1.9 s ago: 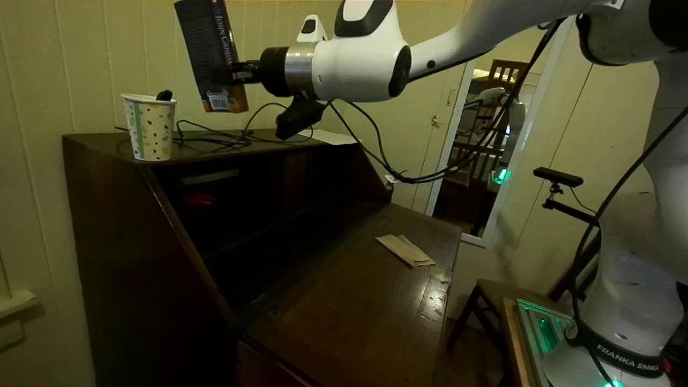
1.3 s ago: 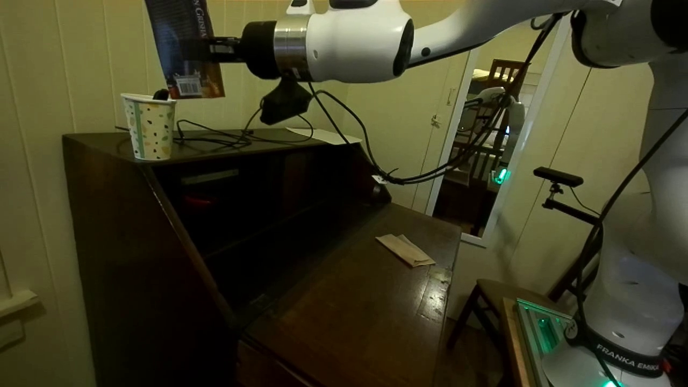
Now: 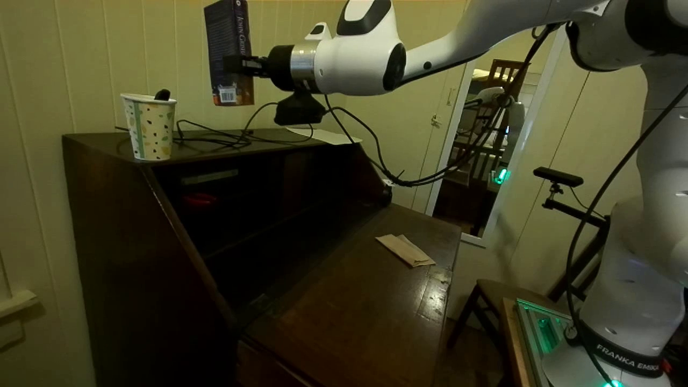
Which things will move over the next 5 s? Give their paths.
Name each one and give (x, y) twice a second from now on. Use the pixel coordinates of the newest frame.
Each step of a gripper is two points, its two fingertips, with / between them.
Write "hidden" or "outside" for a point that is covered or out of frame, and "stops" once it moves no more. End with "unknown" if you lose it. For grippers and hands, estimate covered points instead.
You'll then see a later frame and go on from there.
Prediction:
dark paperback book: (229, 53) (227, 54) (217, 59) (222, 77) (223, 86) (222, 92) (220, 98) (211, 93) (200, 88) (187, 82) (166, 70)
polka-dot paper cup: (151, 127) (151, 127) (151, 127) (151, 127) (151, 127) (151, 127) (151, 127) (151, 127) (151, 127) (147, 127) (129, 126)
gripper: (238, 68)/(226, 66) (237, 70)/(225, 68) (224, 74)/(211, 72) (231, 93)/(219, 93) (220, 92)/(206, 93) (224, 111)/(211, 112) (227, 110)/(214, 110) (214, 105)/(199, 105) (223, 107)/(210, 108) (203, 100)/(189, 100) (175, 89)/(159, 89)

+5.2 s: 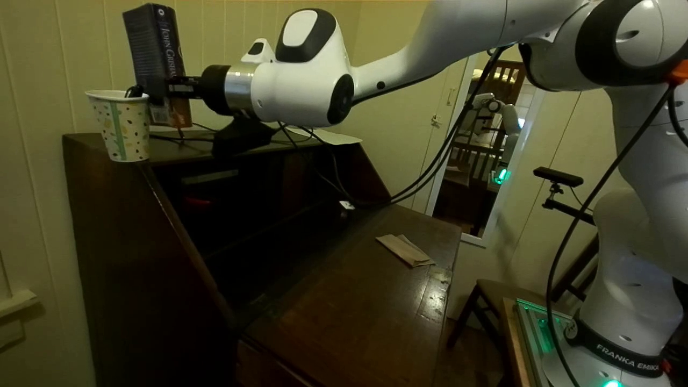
dark paperback book: (158, 66) (192, 84) (217, 99) (223, 100) (234, 94) (247, 106) (247, 110) (240, 110) (229, 105) stops
gripper: (171, 84)/(155, 84) (203, 94)/(189, 96) (229, 111)/(217, 113) (227, 109)/(214, 109) (240, 104)/(227, 103) (255, 118)/(242, 118) (253, 119)/(240, 120) (248, 119)/(237, 119) (231, 111)/(218, 110) (226, 116)/(214, 116) (234, 118)/(220, 119)

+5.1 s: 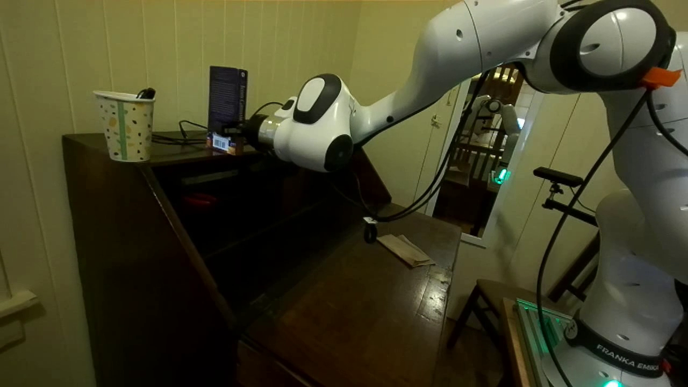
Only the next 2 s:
gripper: (237, 121)/(219, 121) (246, 124)/(215, 126) (243, 119)/(211, 120) (275, 119)/(243, 124) (287, 107)/(254, 110)

